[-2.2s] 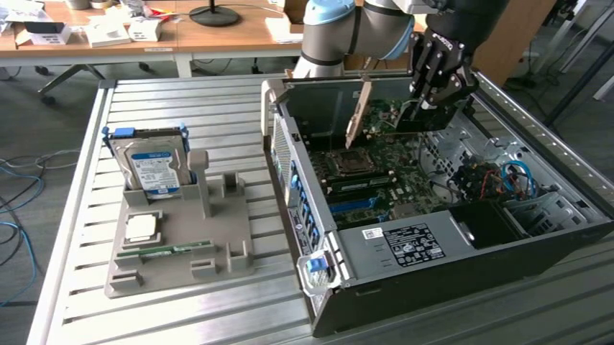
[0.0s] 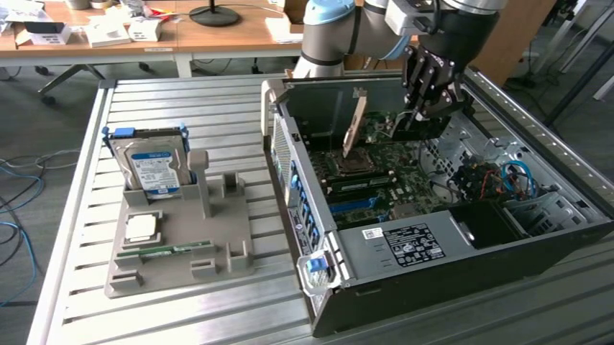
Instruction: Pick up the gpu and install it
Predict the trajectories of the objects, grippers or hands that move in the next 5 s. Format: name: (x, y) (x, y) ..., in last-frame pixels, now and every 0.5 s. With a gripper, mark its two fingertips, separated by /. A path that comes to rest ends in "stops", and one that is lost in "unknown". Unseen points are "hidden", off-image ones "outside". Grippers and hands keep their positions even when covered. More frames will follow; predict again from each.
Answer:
graphics card with metal bracket: (395, 127) (394, 130) (392, 134) (390, 137) (389, 140) (389, 142) (390, 145) (389, 148) (387, 151) stops
gripper: (408, 119)/(412, 127) (406, 122)/(411, 130) (404, 126)/(409, 133) (403, 129)/(407, 137) (401, 131)/(406, 139) (403, 133)/(407, 141) (404, 136)/(408, 144) (403, 139)/(407, 147) (401, 144)/(405, 151) stops

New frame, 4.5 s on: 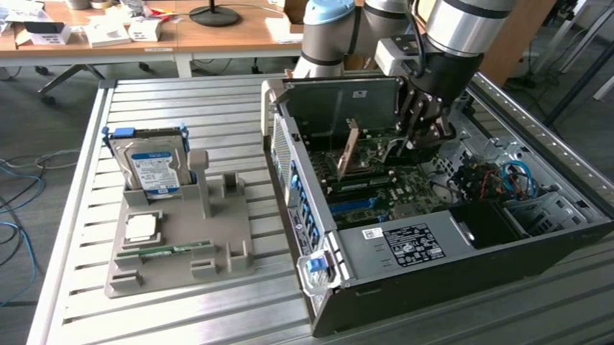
graphics card with metal bracket: (386, 153) (386, 154) (384, 157) (382, 160) (380, 160) (378, 161) (376, 162) (374, 164) (373, 166) (371, 168) (370, 170)
gripper: (400, 145)/(404, 152) (400, 146)/(404, 153) (398, 149)/(402, 157) (397, 151)/(402, 159) (395, 152)/(399, 159) (392, 152)/(396, 160) (391, 155)/(395, 162) (389, 159)/(393, 166) (388, 162)/(392, 169) stops

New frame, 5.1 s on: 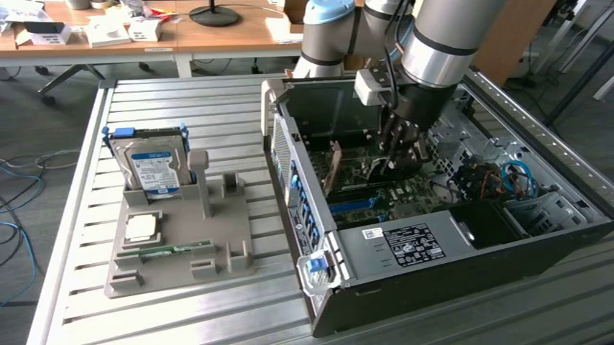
graphics card with metal bracket: (369, 171) (368, 172) (366, 174) (365, 175) (364, 176) (362, 178) (361, 179) (360, 181) stops
gripper: (384, 164)/(388, 171) (384, 166)/(388, 174) (382, 167)/(386, 175) (380, 168)/(383, 176) (378, 171)/(382, 179) (378, 171)/(382, 179) (375, 172)/(378, 180) (374, 173)/(378, 181) stops

